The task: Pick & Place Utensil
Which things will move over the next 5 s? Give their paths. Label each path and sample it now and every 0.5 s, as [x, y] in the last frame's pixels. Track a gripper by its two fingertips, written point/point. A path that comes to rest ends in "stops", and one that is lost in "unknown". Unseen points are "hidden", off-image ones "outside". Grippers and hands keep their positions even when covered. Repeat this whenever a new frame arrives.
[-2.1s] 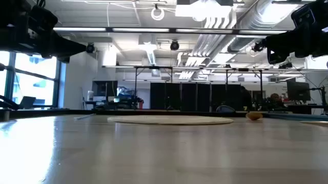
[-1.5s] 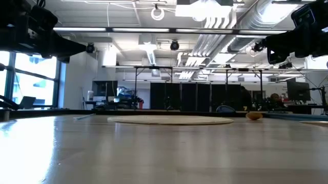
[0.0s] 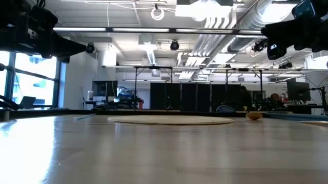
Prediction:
robot's right gripper: [264, 26]/[261, 29] [258, 22]/[257, 24] [242, 23]/[242, 23] [242, 31]/[242, 31] [318, 24]/[318, 24] outside outside outside outside outside outside

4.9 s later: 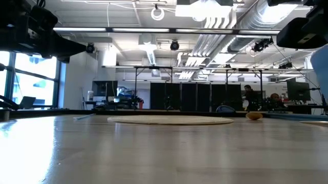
blue bowl: [325, 73] [322, 75] [270, 76] [184, 78] [171, 88] [173, 101] [173, 105] stops
robot's right gripper: outside outside [272, 79]/[272, 79] [197, 78]/[197, 78] [194, 84]/[194, 84] [195, 96]/[195, 96] [194, 97]/[197, 98] [194, 88]/[199, 90] [229, 62]/[235, 62] [253, 89]/[259, 87] [249, 110]/[254, 107]

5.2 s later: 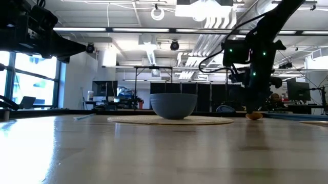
copper-coloured spoon: [254, 116] [253, 116] [255, 115] [269, 114] [298, 119] [306, 121] [305, 122] [304, 122] [303, 123] stops
robot's right gripper: [250, 114]/[255, 112] [246, 116]/[249, 115] [250, 117]/[251, 116] [264, 113]/[264, 113] [320, 118]/[320, 118] [322, 118]/[322, 118] [318, 117]/[321, 118] [290, 99]/[295, 98] [288, 123]/[296, 123] [296, 125]/[299, 125] [291, 126]/[294, 126]

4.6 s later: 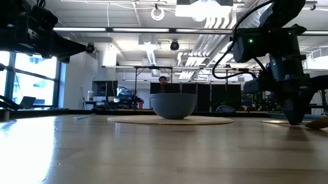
copper-coloured spoon: [305, 123] [300, 123] [298, 123] [254, 95] [204, 70] [171, 71] [165, 86] [167, 94] [166, 95] [163, 95] [162, 96]
robot's right gripper: [297, 125]/[298, 125] [289, 126]/[293, 125] [291, 130]/[293, 129] [247, 99]/[247, 99] [193, 58]/[193, 59] [169, 69]/[169, 69] [162, 84]/[163, 84] [168, 96]/[168, 96] [165, 94]/[165, 94] [163, 95]/[163, 95] [160, 99]/[160, 99]

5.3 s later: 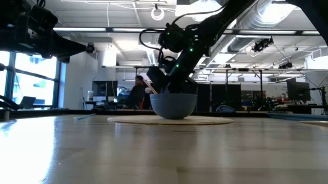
robot's right gripper: [160, 100]/[160, 100] [160, 102]/[161, 102] [160, 102]/[161, 102] [159, 102]/[162, 102] [173, 77]/[177, 77] [266, 69]/[270, 68] outside outside outside outside outside

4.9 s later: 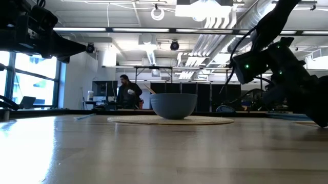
copper-coloured fork: [317, 124] [315, 124] [307, 124] [291, 125] [290, 125] [276, 111] [245, 83] [215, 58] [195, 72] [176, 86] [166, 95]
robot's right gripper: outside outside outside [302, 130]/[309, 129] [295, 129]/[299, 129] [297, 129]/[298, 129] [273, 104]/[273, 104] [207, 56]/[208, 56] [167, 65]/[167, 65] [163, 93]/[163, 93] [164, 95]/[164, 95]

